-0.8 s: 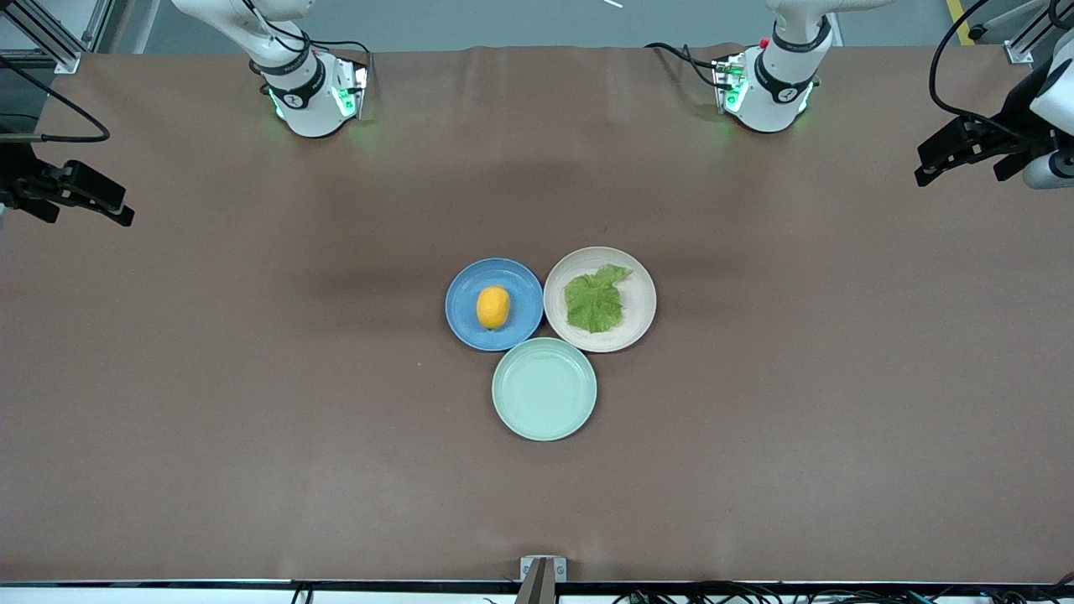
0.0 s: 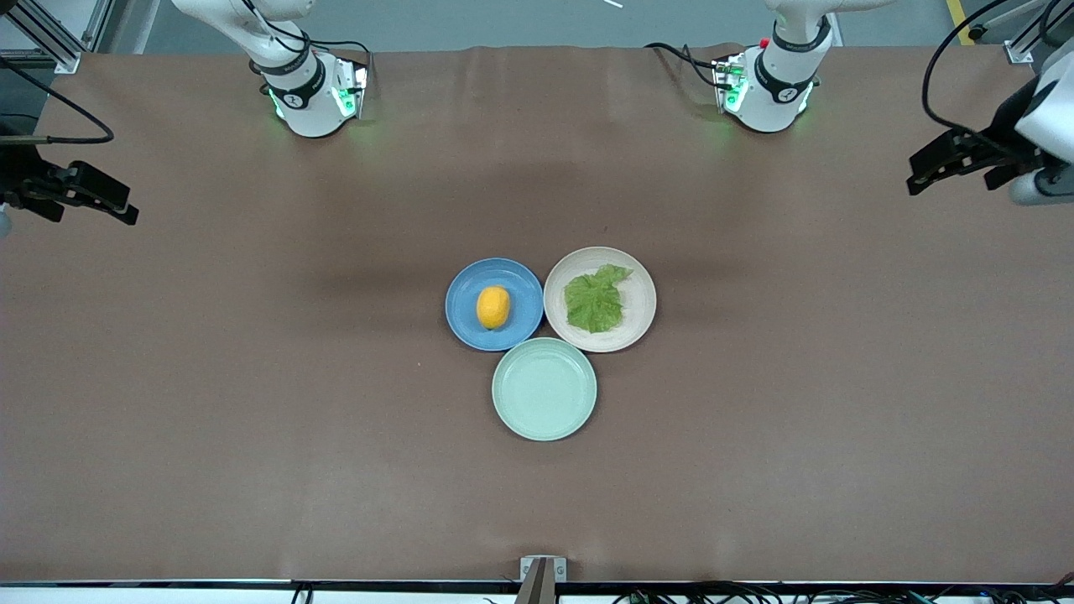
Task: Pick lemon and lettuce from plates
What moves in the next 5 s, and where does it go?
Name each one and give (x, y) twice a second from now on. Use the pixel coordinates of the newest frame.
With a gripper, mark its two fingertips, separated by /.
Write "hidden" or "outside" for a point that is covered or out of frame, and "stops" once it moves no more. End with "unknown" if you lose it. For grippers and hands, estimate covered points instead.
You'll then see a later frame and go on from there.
yellow lemon: (493, 307) (493, 307) (493, 307) (493, 307) (492, 309) (493, 310) (494, 309) (445, 310) (338, 315) (237, 322) (226, 334)
green lettuce leaf: (596, 299) (596, 299) (596, 299) (596, 299) (596, 299) (595, 299) (593, 295) (618, 299) (673, 314) (729, 330) (781, 339)
robot's left gripper: (912, 187)/(983, 181) (782, 250)/(843, 238) (710, 301)/(760, 281) (645, 324)/(676, 291) (616, 315)/(631, 278) (610, 312)/(623, 279) (607, 304)/(614, 286) (612, 301)/(613, 298) (661, 318)/(663, 315) (749, 342)/(751, 339) (817, 352)/(818, 349)
robot's right gripper: (65, 215)/(133, 217) (243, 238)/(304, 239) (392, 272)/(443, 275) (450, 282)/(496, 289) (466, 289)/(509, 296) (467, 304)/(509, 312) (477, 306)/(508, 312) (476, 304)/(504, 309) (326, 294)/(360, 299) (223, 318)/(256, 317) (213, 336)/(241, 336)

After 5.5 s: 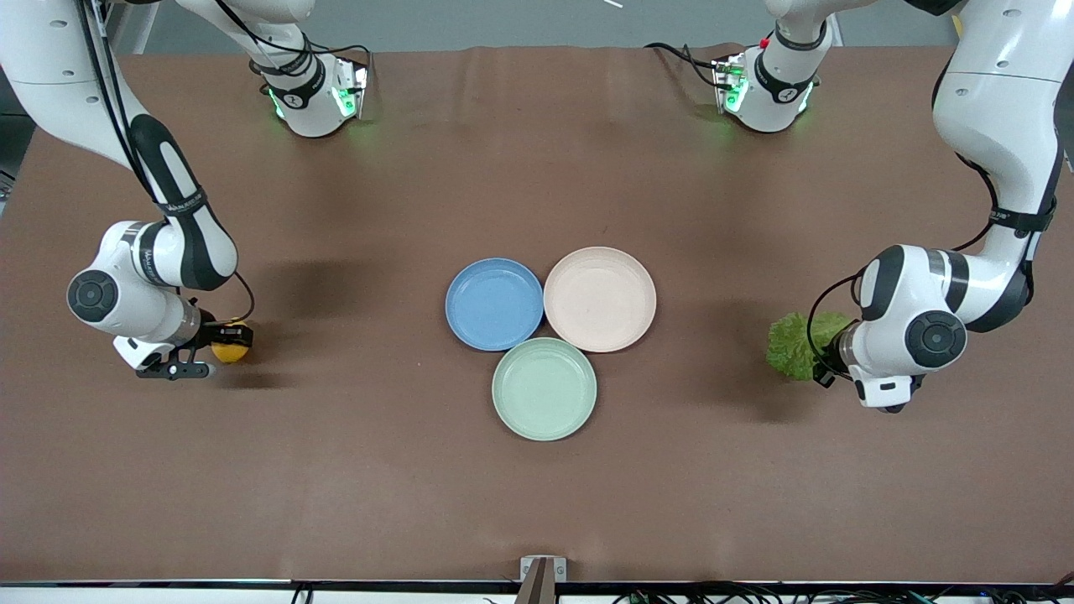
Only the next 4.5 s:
robot's left gripper: (821, 360)/(826, 351) (814, 372)/(831, 348) (852, 375)/(885, 335) (903, 347)/(958, 317) (917, 313)/(982, 290) (917, 270)/(989, 257) (934, 213)/(1009, 202) (933, 200)/(1005, 190) (918, 206)/(991, 198) (919, 194)/(994, 189)
robot's right gripper: (217, 342)/(246, 342) (165, 323)/(215, 322) (86, 245)/(149, 244) (65, 226)/(134, 224) (61, 224)/(133, 223) (44, 223)/(117, 223) stops

